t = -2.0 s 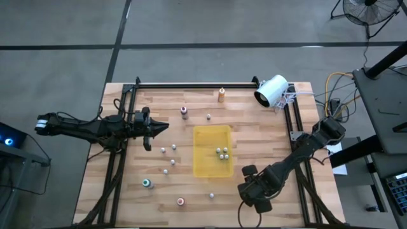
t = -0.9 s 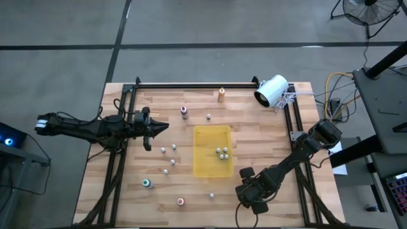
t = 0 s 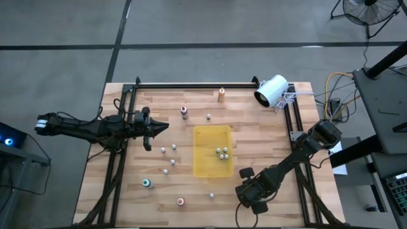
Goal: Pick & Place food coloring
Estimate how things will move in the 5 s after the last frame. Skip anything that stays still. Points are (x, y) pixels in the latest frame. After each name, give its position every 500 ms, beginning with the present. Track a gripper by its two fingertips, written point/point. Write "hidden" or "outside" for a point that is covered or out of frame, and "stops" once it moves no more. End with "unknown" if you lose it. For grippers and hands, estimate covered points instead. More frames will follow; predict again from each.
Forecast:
robot's right gripper: (247, 196)/(245, 192) (247, 195)/(246, 193) (244, 195)/(243, 194) (231, 186)/(230, 184) (221, 174)/(221, 173) (216, 162)/(215, 160) (211, 157)/(210, 155) (211, 159)/(211, 157) stops

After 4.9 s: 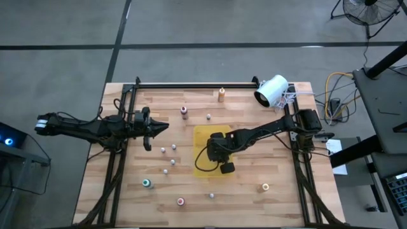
robot's right gripper: (214, 158)/(214, 157) (215, 159)/(214, 156) (212, 159)/(211, 154) (211, 174)/(209, 169) (217, 194)/(215, 188) (221, 205)/(219, 199) (225, 210)/(222, 204) (224, 208)/(222, 202) (219, 203)/(216, 195) (217, 203)/(214, 193) (215, 201)/(212, 192)

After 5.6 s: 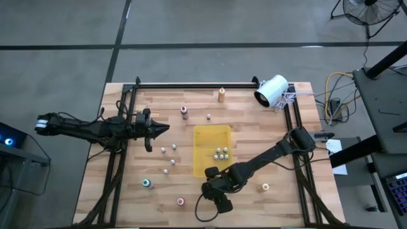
robot's left gripper: (169, 126)/(169, 126) (169, 126)/(169, 126) (169, 126)/(169, 126) (169, 126)/(169, 126) (167, 123)/(167, 123) (166, 120)/(166, 120) (167, 121)/(167, 121) (167, 121)/(167, 121) (167, 122)/(167, 122) (167, 130)/(167, 130) (164, 133)/(164, 133)

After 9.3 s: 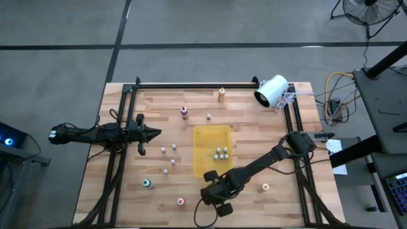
robot's right gripper: (211, 199)/(210, 197) (210, 194)/(209, 192) (216, 179)/(215, 177) (224, 171)/(224, 169) (225, 168)/(225, 166) stops

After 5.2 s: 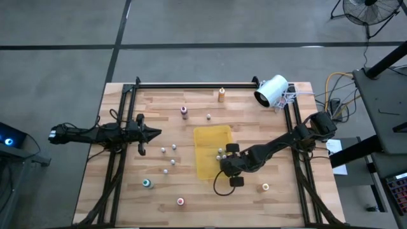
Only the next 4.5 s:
robot's right gripper: (225, 168)/(225, 165) (225, 169)/(224, 165) (225, 169)/(224, 164) (232, 175)/(230, 169) (258, 188)/(254, 179) (269, 195)/(263, 186) (268, 194)/(264, 184) (270, 192)/(266, 182) (270, 192)/(266, 182) (268, 192)/(263, 183)

